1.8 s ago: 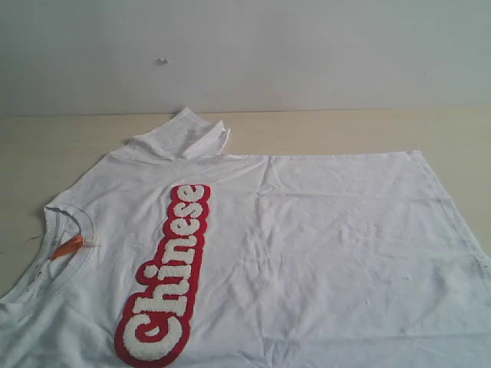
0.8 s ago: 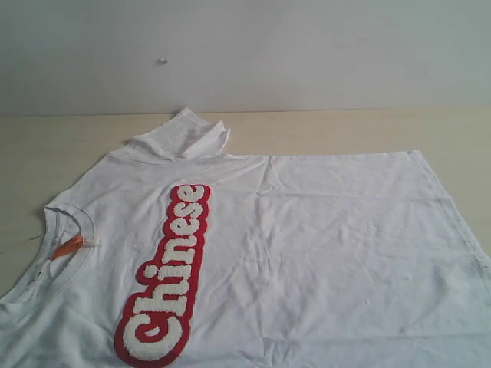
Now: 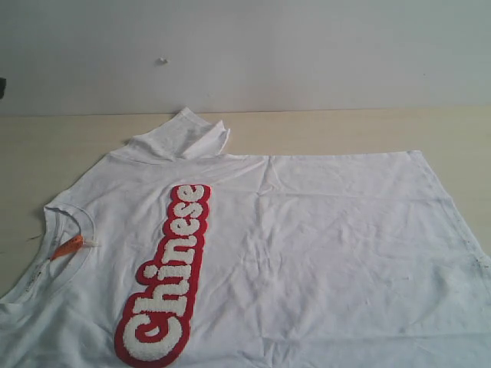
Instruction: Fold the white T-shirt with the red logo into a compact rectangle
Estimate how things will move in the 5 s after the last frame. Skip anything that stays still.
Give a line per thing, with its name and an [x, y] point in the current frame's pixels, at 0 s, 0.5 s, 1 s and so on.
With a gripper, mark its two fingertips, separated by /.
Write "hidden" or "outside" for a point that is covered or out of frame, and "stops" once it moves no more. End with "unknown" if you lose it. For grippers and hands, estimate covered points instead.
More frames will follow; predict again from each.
robot's left gripper: outside [47, 176]/[47, 177] [56, 206]/[43, 249] [61, 179]/[40, 253] [54, 177]/[27, 244] [59, 222]/[29, 284] [57, 237]/[25, 299] [58, 240]/[25, 301] stops
robot's right gripper: outside outside outside [486, 199]/[489, 162] [480, 178]/[486, 141] [478, 176]/[485, 139] [481, 190]/[484, 152] [478, 184]/[482, 147] [463, 189]/[469, 153] [473, 220]/[474, 181] [485, 252]/[480, 204]

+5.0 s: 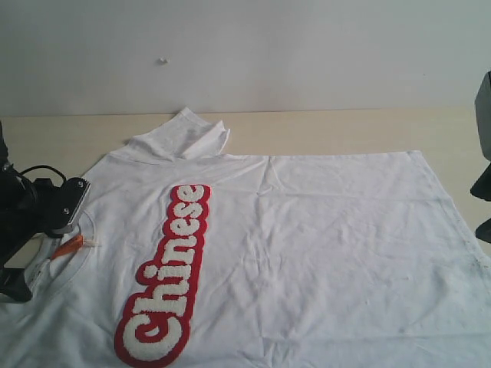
robot's right gripper: [485, 252]/[480, 204] [489, 274]/[489, 183] [447, 224]/[489, 163] outside/[485, 191] outside/[473, 222] [486, 285]/[460, 224] [467, 278]/[449, 221] [484, 275]/[462, 220] [475, 275]/[454, 220] stops

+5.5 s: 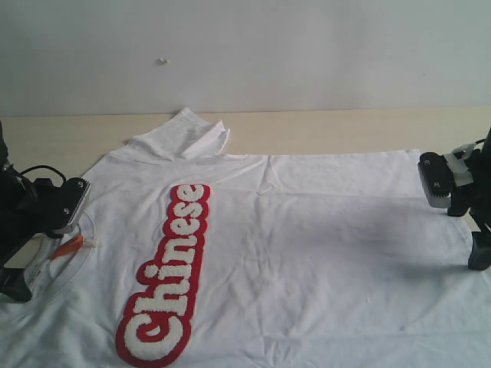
robot's left gripper: [57, 241]/[25, 302] [57, 241]/[25, 302] [57, 241]/[25, 302] [57, 241]/[25, 302] [57, 241]/[25, 302] [57, 241]/[25, 302] [45, 263]/[33, 288] [37, 280]/[36, 283] [37, 281]/[35, 284] [40, 280]/[39, 283] [43, 280]/[41, 283]
robot's right gripper: [475, 274]/[455, 222] [480, 258]/[477, 254] stops

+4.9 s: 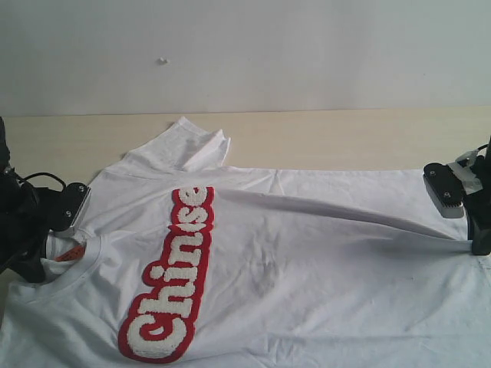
white T-shirt with red logo: [252, 268] [252, 268] [245, 256] [235, 236] [225, 204] [215, 152] [211, 121] [210, 168] [190, 199] [199, 179] [208, 182]
robot's left gripper: [43, 280]/[41, 283] [43, 280]/[41, 283] [43, 280]/[41, 283] [41, 233]/[40, 236] outside outside outside outside [1, 105]/[3, 108] [19, 72]/[45, 104] [18, 96]/[28, 100]
robot's right gripper: [480, 258]/[477, 254] [480, 258]/[477, 254] [474, 258]/[472, 253] [482, 194]/[481, 189] outside outside outside [439, 74]/[443, 73] [424, 112]/[428, 110] [417, 93]/[440, 85] [413, 99]/[413, 98]

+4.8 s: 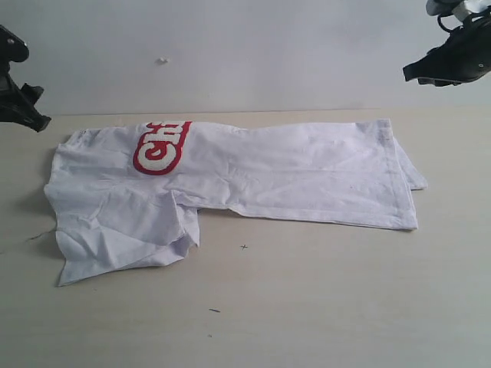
white T-shirt with red logo: [208, 182] [208, 182] [208, 182] [190, 207] [187, 209] [193, 221] [193, 221] [193, 220] [195, 218] [209, 208] [213, 199]
robot's left gripper: [5, 62]/[40, 89] [60, 154]/[60, 155] [108, 224]/[108, 224] [95, 263]/[95, 264] [96, 244]/[96, 244] [79, 192]/[79, 193] [96, 169]/[97, 170] [96, 168]/[97, 169] [95, 164]/[95, 164] stops
robot's right gripper: [415, 79]/[432, 75] [399, 148]/[400, 148] [398, 161]/[398, 161] [410, 190]/[410, 190] [390, 177]/[390, 177] [416, 225]/[416, 224] [393, 173]/[417, 172] [380, 176]/[402, 176] [392, 167]/[393, 167] [392, 118]/[393, 118] [382, 59]/[391, 60]

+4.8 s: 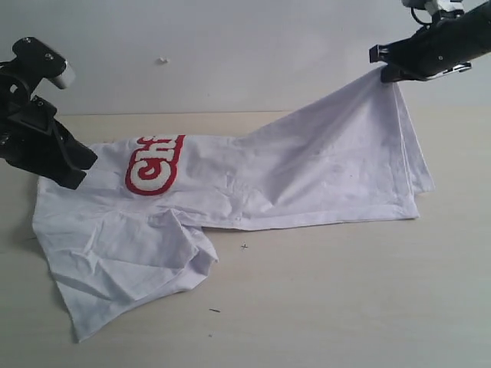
white T-shirt with red logo: [222, 195] [198, 204] [198, 204] [203, 205] [214, 209] [219, 212] [219, 212] [219, 212] [220, 211] [223, 209] [217, 208]
robot's left gripper: [94, 162]/[95, 162] [97, 166]/[97, 166] [100, 166]/[100, 167] [101, 165]/[102, 166] [107, 166]/[107, 166] [112, 164]/[112, 164] [114, 168]/[114, 168] stops
robot's right gripper: [383, 73]/[384, 73] [396, 74]/[416, 74] [392, 171]/[401, 171] [405, 175]/[405, 175] [428, 220]/[429, 220] [401, 176]/[428, 175] [410, 162]/[437, 170] [395, 151]/[420, 161] [405, 150]/[408, 151] [394, 119]/[395, 120] [408, 115]/[429, 120]

